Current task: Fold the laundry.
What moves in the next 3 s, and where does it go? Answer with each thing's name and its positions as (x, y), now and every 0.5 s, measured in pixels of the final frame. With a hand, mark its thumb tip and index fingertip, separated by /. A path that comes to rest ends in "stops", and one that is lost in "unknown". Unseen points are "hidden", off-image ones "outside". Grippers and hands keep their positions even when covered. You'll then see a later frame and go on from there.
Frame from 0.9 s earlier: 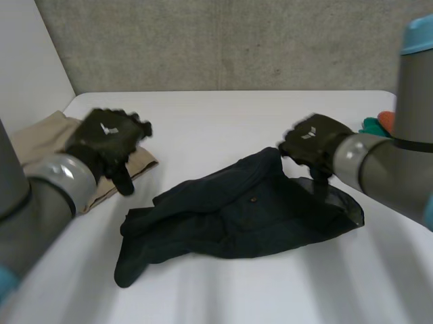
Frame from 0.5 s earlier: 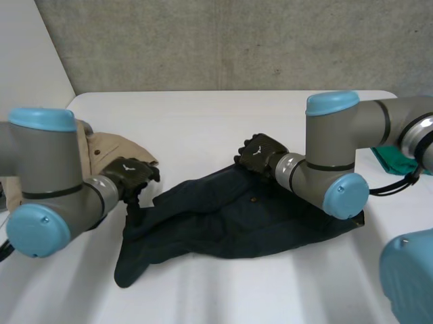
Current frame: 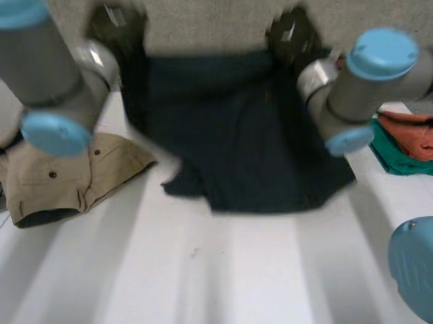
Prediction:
black shorts: (238, 128) (227, 152) (224, 166) (226, 170) (228, 176) (233, 216) (237, 240)
left robot hand: (133, 67)/(140, 45) (137, 163)/(147, 143) (137, 216)/(152, 189) (142, 237)/(159, 213) (146, 217)/(162, 201) (146, 223)/(170, 188) (145, 227)/(175, 180)
right robot hand: (286, 74)/(272, 53) (289, 157)/(274, 140) (306, 221)/(284, 186) (315, 233)/(297, 207) (311, 229)/(295, 211) (329, 255)/(306, 235) (340, 271)/(313, 249)

